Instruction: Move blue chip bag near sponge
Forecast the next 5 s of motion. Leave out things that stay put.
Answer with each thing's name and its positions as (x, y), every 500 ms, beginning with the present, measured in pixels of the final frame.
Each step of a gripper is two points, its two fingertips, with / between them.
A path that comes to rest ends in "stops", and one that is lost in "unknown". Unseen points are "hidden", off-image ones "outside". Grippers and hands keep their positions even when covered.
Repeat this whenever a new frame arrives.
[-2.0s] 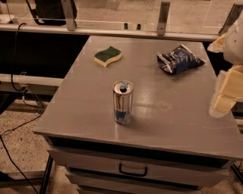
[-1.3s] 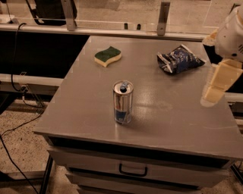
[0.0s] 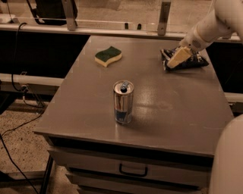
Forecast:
blue chip bag: (183, 59) (180, 57) (179, 55) (178, 51) (175, 42) (168, 35) (150, 31) (138, 32) (136, 33) (130, 50) (125, 62)
robot gripper: (168, 67)/(177, 48) (166, 66)/(174, 50) (167, 61)/(173, 51) (167, 57)/(173, 46) (167, 47)/(174, 33) (160, 41)/(166, 26) (144, 39)/(150, 23) (133, 40)/(139, 23) (131, 40)/(137, 23) (129, 48)/(133, 25) (131, 54)/(136, 18)

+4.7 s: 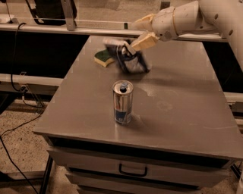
blue chip bag: (128, 56) (124, 64) (125, 73) (125, 73) (125, 73) (125, 73) (125, 73) (124, 73) (122, 71) (119, 66) (118, 60)
robot gripper: (129, 50)/(132, 25) (132, 56)/(138, 14) (133, 59)/(139, 13) (137, 59)/(139, 13) (140, 62)/(142, 15) (142, 70)/(143, 23) (141, 80)/(137, 32) (137, 86)/(128, 42) (131, 86)/(121, 55) (121, 78)/(117, 55) (117, 71)/(114, 50)

